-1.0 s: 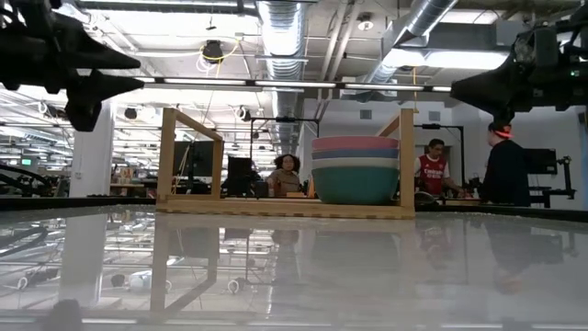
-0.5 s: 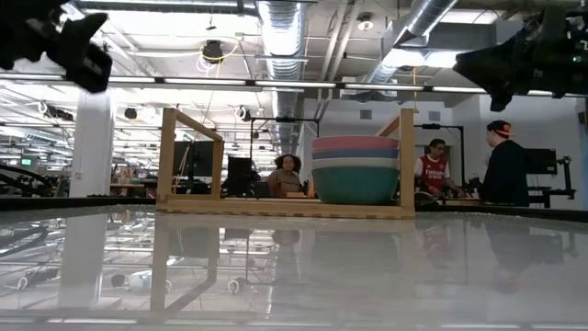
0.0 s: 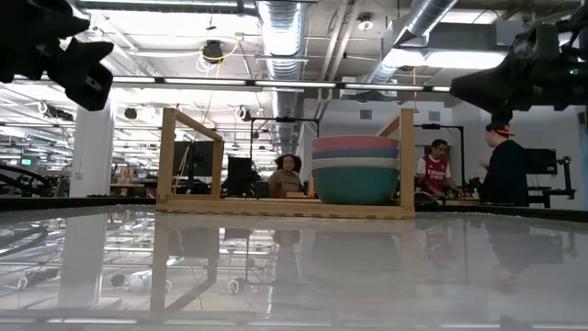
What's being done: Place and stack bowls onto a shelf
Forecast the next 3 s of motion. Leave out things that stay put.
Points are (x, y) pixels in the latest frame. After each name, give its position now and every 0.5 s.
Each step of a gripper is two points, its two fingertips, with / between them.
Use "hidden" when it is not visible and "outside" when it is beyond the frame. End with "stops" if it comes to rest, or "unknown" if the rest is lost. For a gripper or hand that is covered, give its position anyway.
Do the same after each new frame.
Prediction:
robot's right gripper: (451, 84)/(448, 93) (451, 100)/(448, 109) stops

